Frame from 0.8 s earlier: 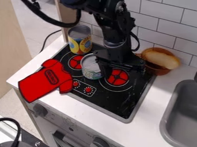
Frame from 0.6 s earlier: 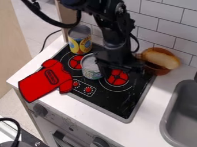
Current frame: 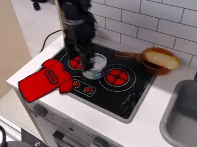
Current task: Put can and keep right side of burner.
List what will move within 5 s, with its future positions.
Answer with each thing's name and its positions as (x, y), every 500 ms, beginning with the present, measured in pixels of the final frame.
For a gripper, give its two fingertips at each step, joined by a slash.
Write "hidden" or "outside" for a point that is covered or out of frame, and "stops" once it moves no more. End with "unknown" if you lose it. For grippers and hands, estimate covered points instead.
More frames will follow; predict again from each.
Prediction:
tuna can: (94, 66) (94, 66) (94, 66) (95, 67) (100, 72) (106, 76) (121, 79) (137, 82) (143, 84) (146, 85) (149, 85)
black robot gripper: (87, 69)/(71, 58) (75, 76)/(69, 60) (71, 75)/(70, 61) (70, 76)/(73, 63) (78, 80)/(83, 68) (87, 85)/(93, 72) (104, 89)/(109, 75) (120, 93)/(125, 80) (123, 93)/(128, 79) (123, 91)/(128, 78) (123, 90)/(128, 77)

